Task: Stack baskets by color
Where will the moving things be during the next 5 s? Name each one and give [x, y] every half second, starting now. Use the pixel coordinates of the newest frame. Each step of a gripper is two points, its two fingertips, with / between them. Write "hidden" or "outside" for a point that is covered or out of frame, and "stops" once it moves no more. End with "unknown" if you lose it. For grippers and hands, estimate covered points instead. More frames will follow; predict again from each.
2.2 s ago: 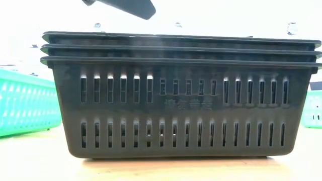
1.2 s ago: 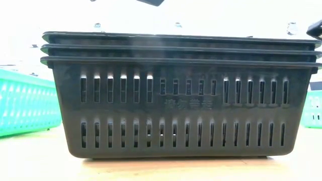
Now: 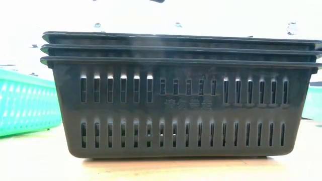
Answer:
green plastic basket: [310, 102] [310, 98] [310, 95] [308, 90] [307, 88] [306, 88] [305, 88] [302, 85] [291, 67] [262, 29] [206, 10]
robot's left gripper: outside outside outside outside [284, 31]/[294, 28] [286, 52]/[293, 49] [284, 55]/[287, 54] [286, 60]/[287, 60] [282, 59]/[282, 59] outside outside

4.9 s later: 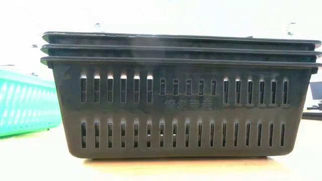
green plastic basket: [220, 11] [150, 6] [83, 11] [39, 19] [20, 30] [11, 43] [6, 59] [7, 76] [7, 93] stops

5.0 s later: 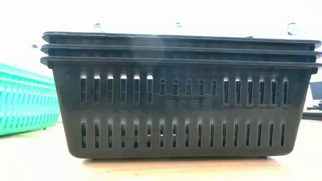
robot's left gripper: outside outside outside [106, 15]/[106, 15] [99, 26]/[98, 26] [92, 29]/[91, 28] [87, 39]/[87, 39] [84, 42]/[84, 42] stops
robot's right gripper: outside outside [243, 16]/[243, 16] [237, 40]/[236, 40] [240, 52]/[240, 52] [242, 57]/[242, 57] [242, 58]/[242, 58] [241, 56]/[241, 56] [247, 49]/[247, 49] [253, 41]/[253, 41] [255, 43]/[255, 43]

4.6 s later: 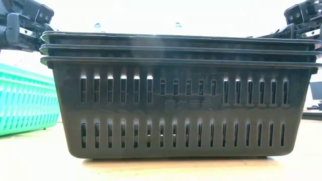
robot's left gripper: [84, 43]/[84, 43] [84, 44]/[84, 44] [79, 35]/[79, 35] [73, 33]/[73, 33] [72, 39]/[72, 39] stops

